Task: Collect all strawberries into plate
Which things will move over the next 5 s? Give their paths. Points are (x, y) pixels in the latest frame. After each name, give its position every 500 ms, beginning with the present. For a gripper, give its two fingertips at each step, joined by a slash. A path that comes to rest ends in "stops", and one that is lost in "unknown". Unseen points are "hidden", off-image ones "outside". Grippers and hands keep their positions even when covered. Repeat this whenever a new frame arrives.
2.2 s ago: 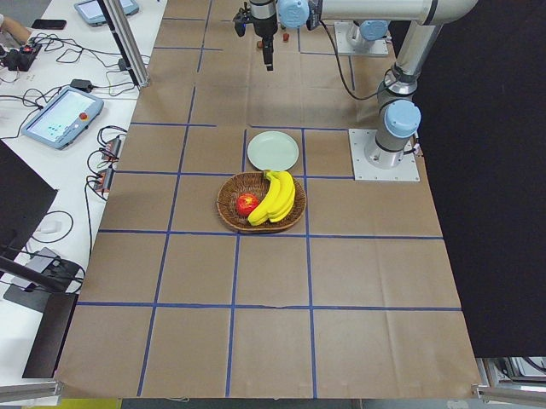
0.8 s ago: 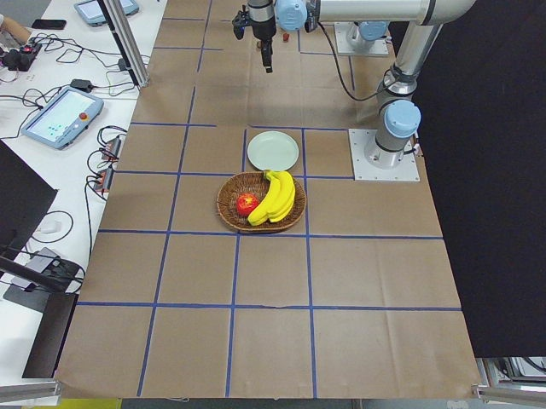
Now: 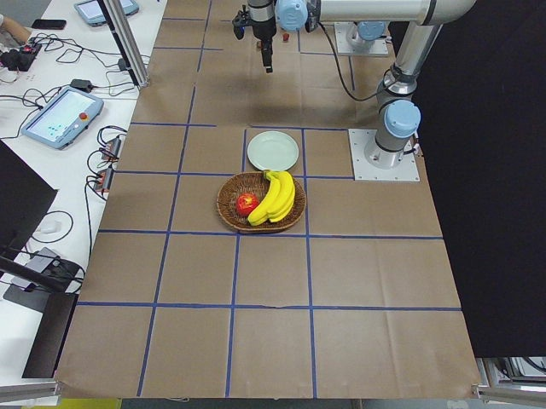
red strawberry: (259, 44) (259, 44) (259, 44) (257, 42) (255, 43) (254, 66) (252, 76) (251, 85) stops
robot's left gripper: (270, 72)/(270, 56) (270, 72)/(270, 55) (270, 72)/(271, 55) (270, 72)/(270, 56) (270, 72)/(270, 56) (270, 73)/(270, 56) (270, 73)/(270, 56) (269, 73)/(270, 56) (269, 73)/(270, 56) (271, 76)/(271, 60) (266, 96)/(266, 80)
robot's right gripper: (272, 35)/(273, 24) (264, 46)/(265, 35) (262, 52)/(262, 41) (261, 51)/(262, 46) (256, 46)/(256, 43) (255, 69)/(256, 64) (254, 85)/(255, 80) (252, 88)/(254, 82) (246, 73)/(249, 60) (251, 37)/(252, 24) (273, 16)/(272, 5)

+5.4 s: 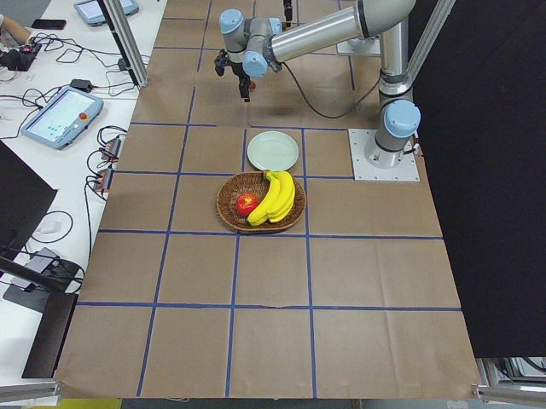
red strawberry: (251, 85) (251, 85) (251, 85) (251, 85) (251, 86) (251, 89) (251, 93) (271, 123) (276, 137) (276, 146) (276, 153)
red strawberry: hidden hidden hidden hidden hidden hidden (274, 14) (266, 32) (260, 51) (254, 71) (250, 85)
robot's left gripper: (249, 101)/(250, 86) (241, 93)/(244, 79) (245, 93)/(248, 79) (249, 93)/(252, 78) (250, 93)/(252, 81) (252, 90)/(252, 84) (250, 95)/(252, 91) (273, 130)/(275, 125) (278, 153)/(280, 148) (274, 158)/(279, 148) (270, 147)/(276, 131)
robot's right gripper: (288, 28)/(287, 17) (289, 43)/(287, 33) (287, 45)/(286, 34) (289, 45)/(288, 37) (286, 42)/(286, 38) (279, 33)/(279, 29) (275, 28)/(275, 24) (268, 37)/(268, 33) (260, 68)/(260, 64) (255, 87)/(255, 83) (252, 87)/(254, 79)

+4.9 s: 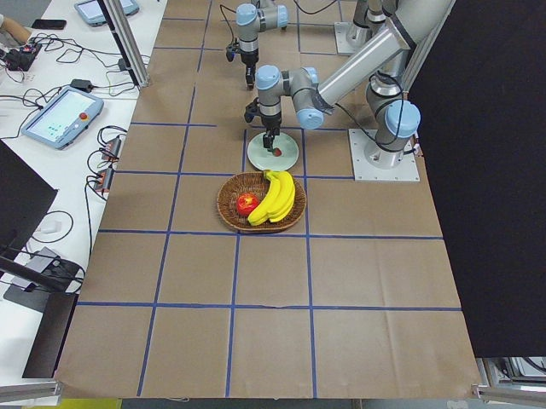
red strawberry: (250, 85) (250, 85) (250, 85) hidden hidden hidden (247, 97) (250, 108) (253, 125) (257, 142) (258, 150)
red strawberry: (283, 26) (283, 26) (283, 26) (283, 26) (283, 26) (283, 26) (283, 26) (280, 29) (275, 35) (269, 40) hidden
robot's left gripper: (271, 151)/(277, 136) (266, 137)/(270, 120) (262, 110)/(263, 93) (252, 89)/(251, 73) (251, 91)/(250, 76) (250, 91)/(250, 81) (247, 93)/(247, 87) (258, 122)/(260, 116) (271, 148)/(273, 142) (273, 157)/(276, 148) (269, 155)/(275, 139)
robot's right gripper: (253, 89)/(255, 84) (252, 70)/(254, 58) (261, 35)/(262, 23) (275, 19)/(274, 9) (283, 24)/(281, 14) (286, 31)/(284, 21) (287, 32)/(286, 25) (285, 30)/(284, 26) (277, 21)/(276, 17) (269, 34)/(269, 30) (265, 68)/(266, 63)

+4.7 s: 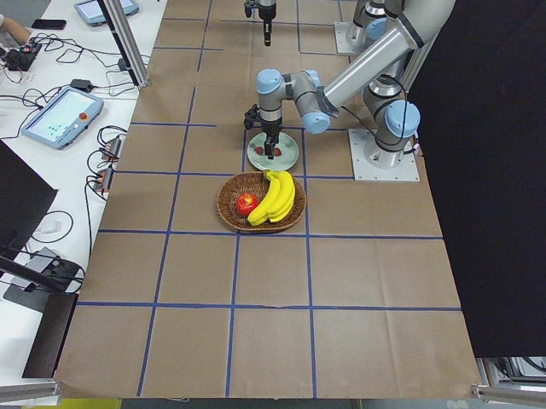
red strawberry: (267, 43) hidden hidden hidden hidden hidden hidden hidden (251, 86) (256, 100) (264, 119)
robot's left gripper: (272, 158)/(276, 145) (266, 149)/(271, 132) (258, 132)/(262, 115) (257, 123)/(259, 106) (250, 107)/(252, 91) (245, 91)/(243, 75) (247, 92)/(244, 77) (251, 94)/(248, 80) (252, 92)/(250, 83) (248, 92)/(248, 86) (256, 118)/(258, 113)
robot's right gripper: (269, 48)/(269, 44) (260, 80)/(261, 75) (256, 88)/(257, 83) (250, 76)/(253, 65) (253, 38)/(256, 27) (266, 1)/outside outside outside stops

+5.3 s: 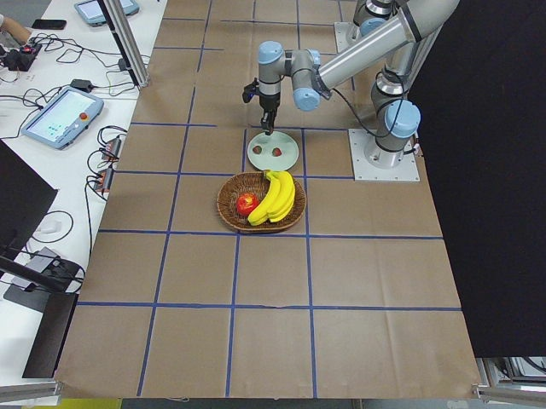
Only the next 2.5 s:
red strawberry: (269, 130) (274, 138) stops
robot's left gripper: (268, 134)/(271, 129) (276, 148)/(279, 139) (265, 129)/(269, 112) (261, 88)/(263, 71) (272, 58)/(273, 43) (284, 55)/(283, 39)

